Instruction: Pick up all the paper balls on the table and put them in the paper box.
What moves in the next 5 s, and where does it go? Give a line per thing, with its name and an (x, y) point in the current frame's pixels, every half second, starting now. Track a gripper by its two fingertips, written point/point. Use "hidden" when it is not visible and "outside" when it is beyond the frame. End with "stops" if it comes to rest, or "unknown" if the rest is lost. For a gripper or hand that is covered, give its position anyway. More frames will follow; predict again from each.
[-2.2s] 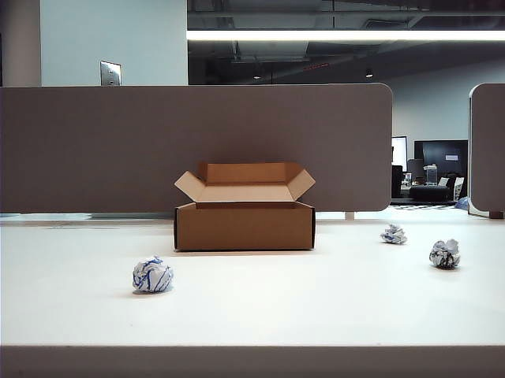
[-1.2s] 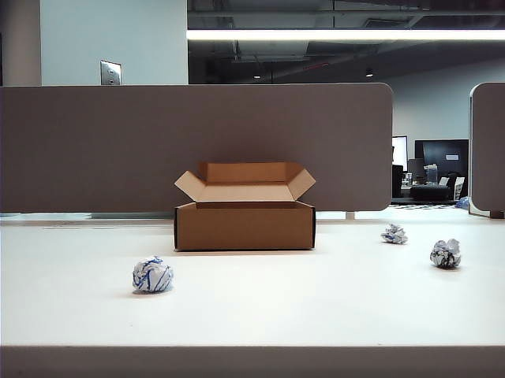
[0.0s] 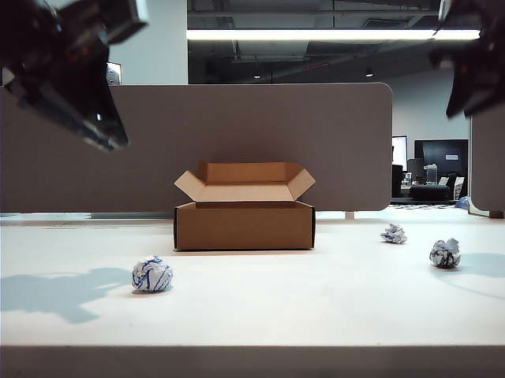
blue-marked paper ball: (152, 275) (152, 275) (152, 275) (152, 275) (152, 275) (152, 275) (158, 272) (166, 270) (167, 270) (160, 275) (149, 280)
black-marked paper ball: (445, 254) (445, 254) (445, 254) (445, 254) (445, 254) (446, 254) (451, 253) (454, 254) stops
robot's left gripper: (113, 152)/(124, 151) (120, 228)/(140, 226) (145, 258)/(167, 260) (145, 276)/(167, 280) (150, 271)/(173, 275) (147, 274)/(169, 278) (143, 281)/(157, 284) (144, 275)/(170, 279) (184, 286)/(210, 287) (164, 292)/(183, 292) (132, 291)/(160, 295)
robot's right gripper: (447, 122)/(467, 121) (416, 182)/(471, 183) (418, 194)/(478, 195) (418, 222)/(478, 222) (409, 255)/(463, 255) (423, 262)/(457, 260) (431, 263)/(453, 261) (436, 263)/(449, 262) stops

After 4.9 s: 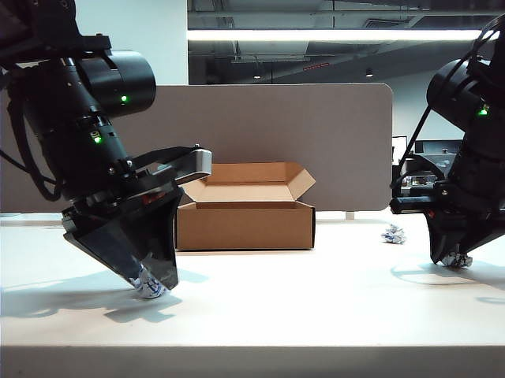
blue-marked paper ball: (150, 280) (147, 279) (145, 275) (158, 253) (186, 221) (208, 211) hidden hidden hidden hidden hidden
black-marked paper ball: (456, 254) (456, 254) (456, 254) (443, 237) (395, 203) (319, 173) hidden hidden hidden hidden hidden
robot's left gripper: (134, 291)/(164, 294) (130, 292)/(154, 296) (131, 293)/(144, 295) (135, 288)/(147, 290) (198, 167)/(210, 167) (207, 153)/(220, 152) (209, 158)/(231, 155) (202, 171)/(225, 168) (201, 175)/(224, 171) stops
robot's right gripper: (438, 263)/(451, 262) (438, 264)/(451, 263) (438, 264)/(451, 263) (437, 262)/(450, 261) (374, 178)/(385, 179) (280, 132)/(288, 135) (269, 165)/(288, 172) (363, 197)/(389, 192) (378, 222)/(405, 220) (385, 237)/(399, 236) (388, 235)/(394, 234)

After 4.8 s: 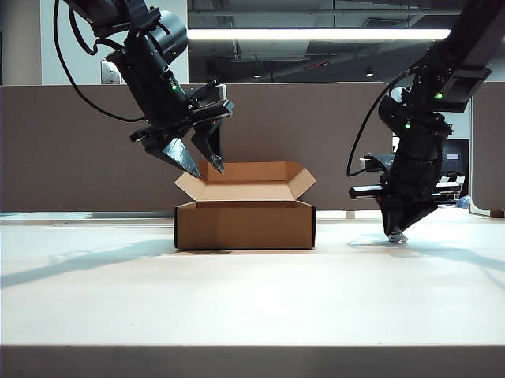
small crumpled paper ball: (397, 235) (387, 214) (306, 155) (282, 160) hidden hidden hidden hidden hidden hidden hidden
robot's left gripper: (199, 176)/(222, 172) (199, 176)/(222, 172) (199, 176)/(222, 172) (201, 174)/(223, 170) (201, 171)/(223, 166) (184, 54)/(189, 52) outside outside outside outside outside
robot's right gripper: (387, 235)/(396, 234) (387, 229)/(392, 229) (296, 141)/(299, 143) (271, 155)/(283, 162) (263, 149)/(285, 163) (288, 58)/(295, 63) outside outside outside outside outside

